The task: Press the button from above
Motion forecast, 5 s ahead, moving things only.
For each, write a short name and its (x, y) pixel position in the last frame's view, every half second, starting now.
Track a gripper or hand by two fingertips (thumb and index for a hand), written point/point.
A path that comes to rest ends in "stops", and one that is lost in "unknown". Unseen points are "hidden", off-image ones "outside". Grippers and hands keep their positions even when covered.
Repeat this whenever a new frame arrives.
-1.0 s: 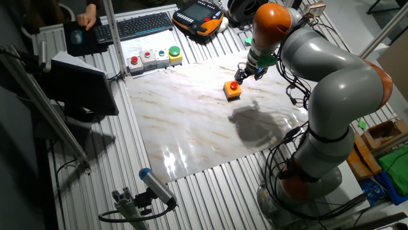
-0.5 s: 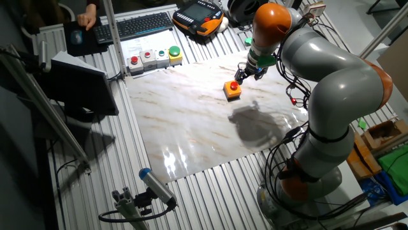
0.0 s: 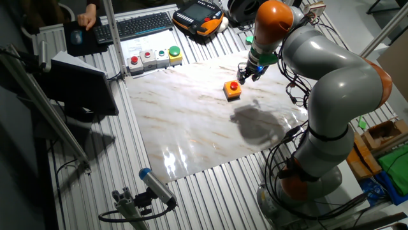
robot gripper: (242, 84)/(254, 80) (244, 83)/(249, 82) (245, 83)/(247, 82) (243, 85)/(245, 84) (240, 87)/(242, 87) (238, 88)/(240, 87) (236, 89)/(238, 88) (235, 88)/(237, 88) (236, 88)/(238, 88) (235, 88)/(237, 88) (233, 86)/(235, 85)

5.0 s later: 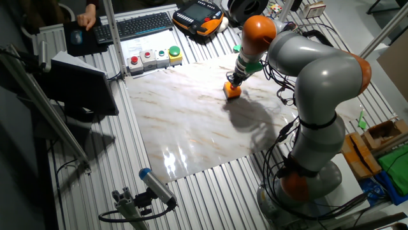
human hand: (93, 24)/(87, 30) (93, 24)/(87, 30) (93, 24)/(87, 30) (93, 24)/(87, 30) (93, 24)/(87, 30) (93, 24)/(87, 30) (93, 24)/(87, 30) (96, 20)/(90, 26) (111, 12)/(106, 16) (151, 8)/(150, 14) (157, 10)/(157, 18)

